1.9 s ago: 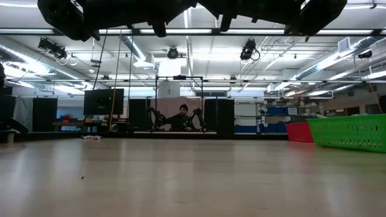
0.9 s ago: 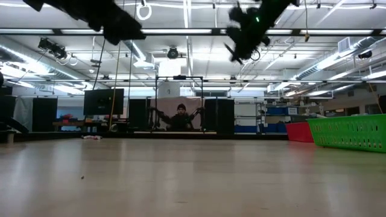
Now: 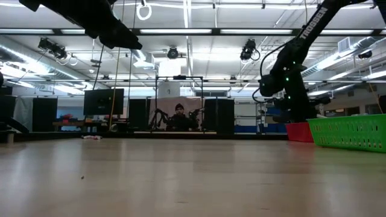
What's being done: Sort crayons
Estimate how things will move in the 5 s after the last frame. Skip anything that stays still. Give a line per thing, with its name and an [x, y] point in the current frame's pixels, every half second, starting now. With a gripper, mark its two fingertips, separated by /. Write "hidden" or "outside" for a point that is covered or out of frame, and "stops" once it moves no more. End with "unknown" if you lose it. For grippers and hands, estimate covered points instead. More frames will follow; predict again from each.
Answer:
thin crayon: [100, 137] [100, 137] [100, 137] [100, 137] [100, 137] [102, 137] [150, 78] hidden hidden hidden hidden
robot's left gripper: [142, 47]/[138, 40] [133, 81]/[142, 78] [105, 122]/[113, 122] [96, 128]/[104, 128] [99, 138]/[107, 139] [106, 139]/[107, 139] [151, 79]/[152, 79] outside outside outside outside
robot's right gripper: [307, 134]/[310, 133] [264, 81]/[272, 80] [228, 34]/[234, 41] [226, 22]/[232, 30] [226, 19]/[231, 27] [227, 16]/[231, 24] [235, 1]/[238, 8] outside/[217, 8] outside outside outside

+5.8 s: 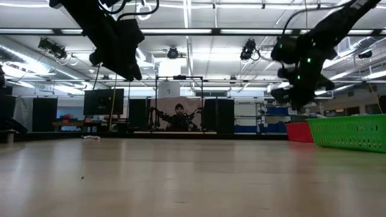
pale crayon: [97, 137] [97, 137] [97, 137] [97, 137] [97, 137] [97, 137] [105, 137] [111, 137] [114, 138] [103, 138] [90, 138]
red crayon: [93, 137] [93, 137] [93, 137] [93, 137] [93, 137] [93, 137] [101, 137] [105, 137] [102, 137] [94, 137] [91, 137]
robot's left gripper: [134, 79]/[141, 78] [136, 79]/[144, 76] [92, 105]/[104, 105] [79, 123]/[90, 124] [79, 131]/[89, 131] [83, 134]/[91, 134] [103, 119]/[110, 120] [111, 138]/[117, 137] [115, 139]/[118, 139] [139, 107]/[139, 107] [98, 88]/[99, 88]
robot's right gripper: [293, 107]/[294, 107] [299, 132]/[302, 131] [273, 99]/[282, 99] [253, 61]/[261, 65] [252, 59]/[259, 63] [252, 59]/[259, 63] [251, 59]/[259, 62] [251, 58]/[259, 62] [251, 58]/[259, 61] [246, 38]/[250, 41] [242, 22]/[246, 27]

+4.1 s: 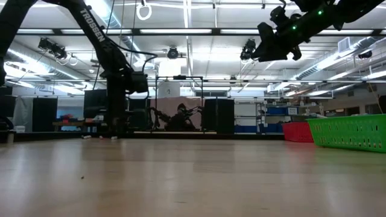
pale crayon: [114, 138] [100, 138] [88, 138] [83, 139] [83, 139] [82, 139] [81, 139] [67, 125] [38, 90] hidden hidden
red crayon: [101, 137] [92, 137] stops
robot's left gripper: [118, 139]/[119, 139] [143, 91]/[143, 91] [84, 91]/[86, 91] [84, 125]/[94, 125] [82, 129]/[92, 127] [79, 142]/[90, 141] [81, 142]/[83, 142] [78, 130]/[81, 130] [39, 85]/[42, 85] outside outside
robot's right gripper: [251, 58]/[258, 61] [244, 31]/[248, 35] [242, 21]/[245, 27] [242, 20]/[245, 25] [242, 20]/[245, 25] [242, 20]/[245, 25] [242, 20]/[245, 25] [242, 20]/[245, 25] [242, 20]/[245, 25] [243, 2]/[247, 8] outside/[245, 2]

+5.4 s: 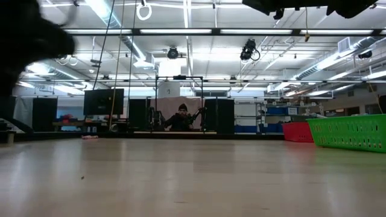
red crayon: [90, 137] [90, 137] [90, 137] [89, 137] [90, 137] [98, 138] [105, 138] [113, 139] [120, 139] [123, 139] [153, 120]
robot's left gripper: outside [95, 110]/[104, 112] [94, 128]/[103, 129] [89, 133]/[97, 135] [82, 133]/[90, 135] [85, 134]/[93, 137] [93, 121]/[100, 123] [123, 130]/[126, 132] [118, 136]/[126, 138] [125, 144]/[128, 145] [149, 129]/[149, 129]
robot's right gripper: outside/[242, 2] outside [248, 2]/[256, 3] [248, 4]/[256, 5] [248, 6]/[256, 7] [248, 8]/[256, 8] [248, 9]/[256, 9] [245, 6]/[253, 8] [245, 6]/[252, 7] [245, 8]/[253, 9] [248, 12]/[256, 12]

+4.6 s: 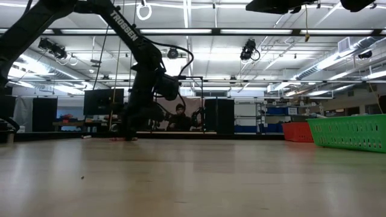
red crayon: [124, 139] [160, 116] [203, 50] [202, 27] [229, 43] [256, 59] hidden hidden hidden hidden hidden
robot's left gripper: [127, 145]/[129, 145] [160, 116]/[161, 116] [206, 46]/[206, 45] [204, 22]/[204, 20] [204, 17]/[204, 15] [184, 30]/[182, 20] [160, 43]/[159, 32] [162, 47]/[163, 35] [132, 74]/[138, 71] [112, 104]/[106, 105] [93, 118]/[85, 118]
robot's right gripper: [245, 8]/[253, 9] [246, 11]/[254, 11] [232, 7]/[232, 19] [200, 29]/[206, 37] [197, 28]/[199, 33] [224, 38]/[224, 40] [355, 112]/[356, 112] [360, 128]/[365, 125] [252, 36]/[260, 38] [243, 41]/[250, 40] [247, 51]/[255, 49]

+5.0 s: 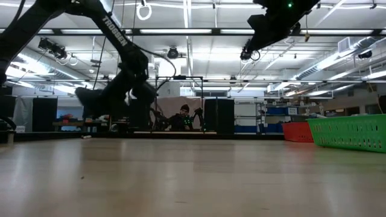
white-wrapped crayon: [86, 137] [86, 137] [86, 137] [86, 137] [86, 137] [86, 137] [86, 137] [90, 137] [98, 137] [106, 137] [111, 137]
robot's left gripper: [93, 118]/[85, 118] [89, 133]/[79, 133] [88, 131]/[78, 131] [84, 133]/[78, 135] [83, 127]/[86, 128] [76, 130]/[76, 130] [80, 134]/[80, 134] [78, 136]/[78, 136] [78, 133]/[78, 133] [101, 131]/[101, 131] [113, 134]/[121, 136]
robot's right gripper: [247, 51]/[255, 49] [247, 51]/[255, 50] [246, 53]/[254, 51] [245, 56]/[253, 55] [243, 54]/[251, 54] [242, 54]/[250, 54] [242, 53]/[249, 54] [241, 53]/[248, 54] [241, 54]/[247, 54] [239, 52]/[246, 53] [238, 54]/[244, 55]

